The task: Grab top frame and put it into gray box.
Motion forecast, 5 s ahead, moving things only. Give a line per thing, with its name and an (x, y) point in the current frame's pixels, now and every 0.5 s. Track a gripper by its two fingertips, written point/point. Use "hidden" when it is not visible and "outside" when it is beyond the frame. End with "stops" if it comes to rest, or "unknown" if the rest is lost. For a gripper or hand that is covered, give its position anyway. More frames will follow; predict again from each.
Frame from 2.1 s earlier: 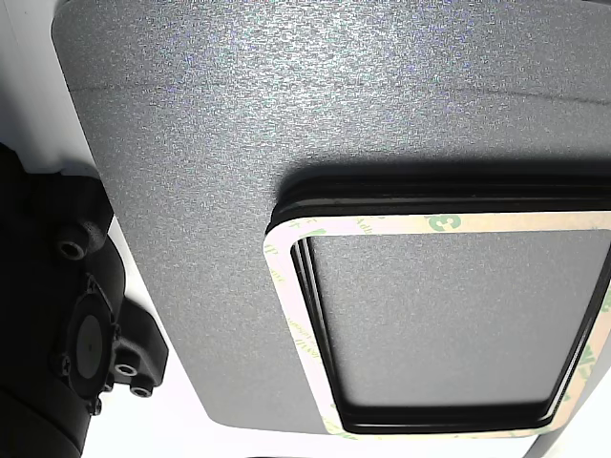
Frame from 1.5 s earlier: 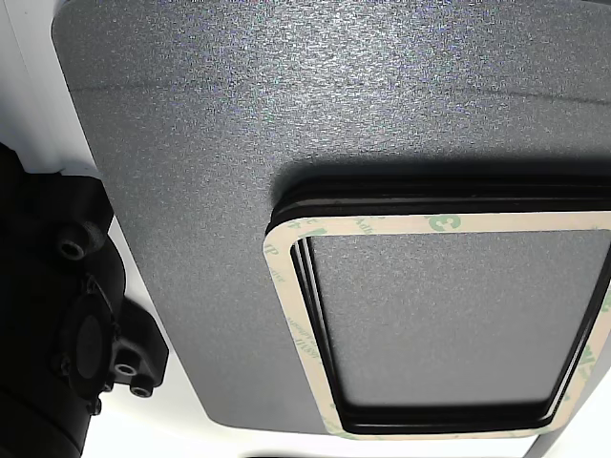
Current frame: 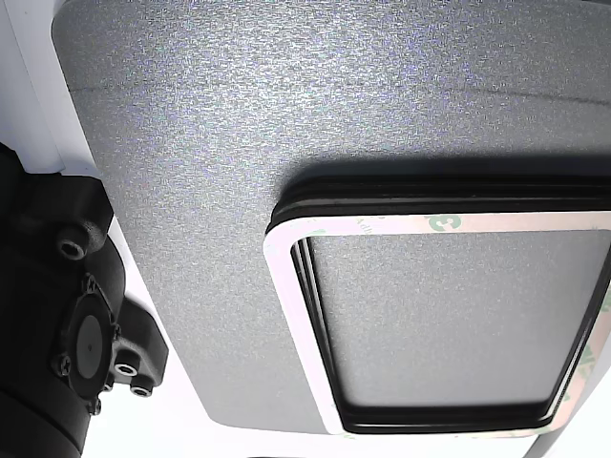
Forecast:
black frame with adhesive backing: (449, 325) (449, 325) (449, 325) (449, 325) (449, 325) (449, 325) (448, 324) (443, 320) (488, 409) hidden hidden
black robot gripper: outside outside outside (588, 331)/(609, 338) (595, 321)/(609, 327) (595, 316)/(609, 320) (593, 309)/(609, 314) (589, 301)/(609, 307) outside outside outside

